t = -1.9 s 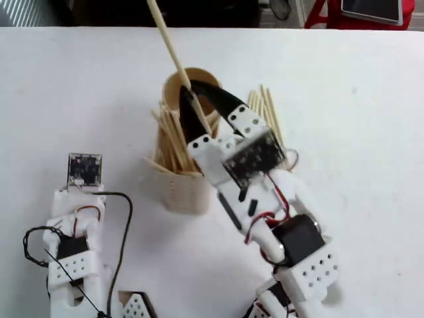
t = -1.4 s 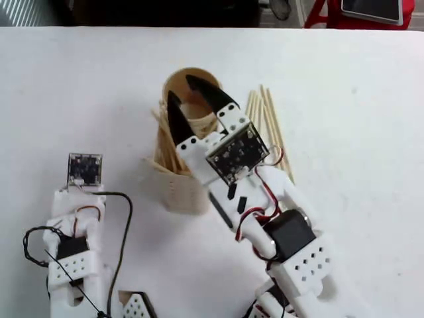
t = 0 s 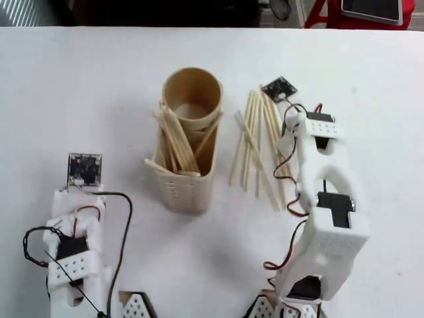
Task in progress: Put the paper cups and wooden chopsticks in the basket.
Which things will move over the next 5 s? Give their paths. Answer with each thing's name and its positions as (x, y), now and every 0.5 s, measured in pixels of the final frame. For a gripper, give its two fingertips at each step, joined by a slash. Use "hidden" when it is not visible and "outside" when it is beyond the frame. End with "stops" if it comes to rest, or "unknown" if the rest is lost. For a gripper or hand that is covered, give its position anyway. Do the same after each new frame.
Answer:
wooden chopstick: (280, 136) (279, 135) (278, 136) (278, 137) (284, 138) (308, 110) (232, 88) (187, 85) (186, 112) (186, 138) (186, 144)
wooden chopstick: (274, 133) (274, 133) (274, 133) (274, 136) (282, 139) stops
right gripper: (282, 144)/(294, 138) (279, 140)/(291, 133) (276, 144)/(288, 138) (277, 150)/(284, 146) (291, 155)/(295, 152) (317, 140)/(321, 138) (238, 120)/(246, 116) (206, 112)/(216, 108) (244, 125)/(256, 119) (283, 138)/(297, 130) (283, 142)/(296, 135)

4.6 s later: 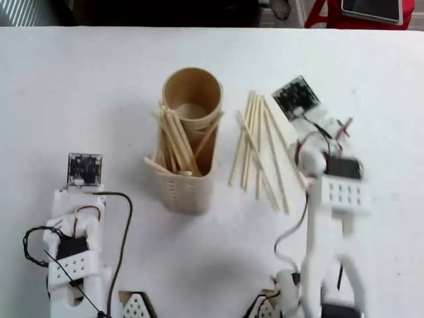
wooden chopstick: (284, 142) (284, 142) (284, 141) (323, 126) (290, 83) (197, 79) (168, 100) (176, 143) stops
right gripper: (291, 140)/(305, 133) (281, 142)/(294, 135) (284, 144)/(290, 140) (321, 129)/(326, 127) (289, 125)/(295, 122) (199, 114)/(207, 109) (205, 116)/(216, 110) (264, 129)/(280, 121) (290, 143)/(304, 136) (276, 151)/(289, 144) (265, 160)/(276, 153)

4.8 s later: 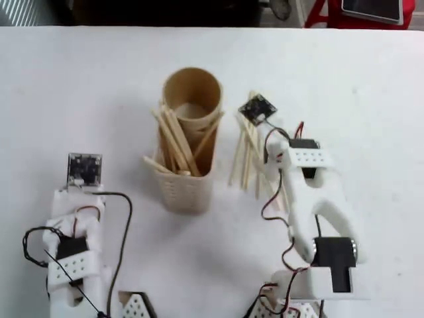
wooden chopstick: (276, 161) (277, 161) (318, 140) (309, 86) (219, 74) (185, 70) (182, 128) (182, 142) stops
wooden chopstick: (258, 161) (258, 162) (270, 160) stops
right gripper: (262, 159)/(274, 151) (268, 162)/(278, 157) (316, 144)/(321, 142) (303, 119)/(310, 117) (216, 100)/(225, 98) (185, 92)/(194, 89) (198, 107)/(215, 95) (234, 135)/(250, 124) (263, 153)/(275, 146) (263, 159)/(275, 153) (269, 158)/(275, 155)

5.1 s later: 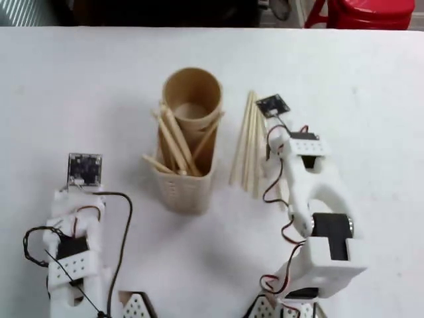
wooden chopstick: (273, 159) (257, 114) (241, 70) (186, 84) (208, 139) (212, 138) stops
wooden chopstick: (248, 139) (248, 139) (248, 139) (248, 139) (248, 139) (248, 139) (248, 139) (248, 139) (254, 138) (261, 138) hidden
wooden chopstick: (252, 142) (252, 142) (252, 142) (252, 142) (252, 142) (252, 142) (252, 142) (252, 142) (261, 141) (283, 142) (283, 142)
wooden chopstick: (257, 149) (257, 149) (257, 149) (257, 149) (257, 149) (257, 149) (257, 149) (257, 149) (262, 149) (272, 149) hidden
right gripper: (270, 158)/(275, 155) (251, 134)/(257, 131) (231, 111)/(240, 107) (180, 91)/(191, 85) (207, 99)/(225, 87) (292, 124)/(308, 120) (269, 140)/(284, 137) (250, 150)/(264, 149) (261, 148)/(270, 148) (278, 147)/(290, 147) (251, 140)/(265, 140)

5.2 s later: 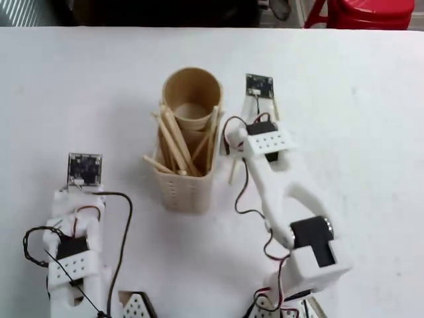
wooden chopstick: (283, 142) hidden (284, 143) (284, 143) (284, 143) (294, 141) (288, 136) (280, 94) (232, 70) (169, 86) (180, 142)
wooden chopstick: hidden hidden (281, 148) (281, 148) (281, 148) (292, 147) (284, 152) stops
right gripper: (240, 137)/(255, 137) (251, 142)/(264, 142) (284, 138)/(296, 138) (286, 137)/(299, 133) (282, 149)/(293, 143) (293, 148)/(299, 144) (287, 140)/(292, 138) (273, 118)/(280, 116) (226, 102)/(235, 100) (174, 100)/(185, 94) (223, 124)/(240, 109)

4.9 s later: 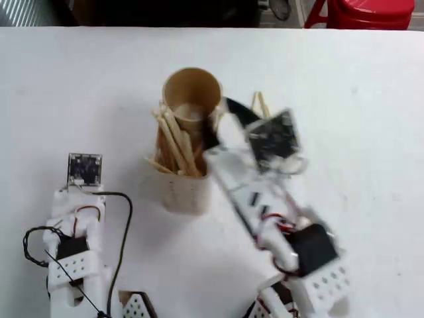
wooden chopstick: (282, 154) (282, 154) (282, 154) (282, 154) (284, 153) (288, 152) (289, 152) stops
right gripper: (207, 115)/(225, 98) (288, 160)/(301, 152) (289, 162)/(301, 154) (282, 162)/(293, 154) (279, 159)/(288, 153) (287, 155)/(295, 149) (292, 152)/(303, 145) (295, 155)/(306, 148) (284, 157)/(295, 150) (284, 162)/(295, 154) (290, 160)/(297, 156)

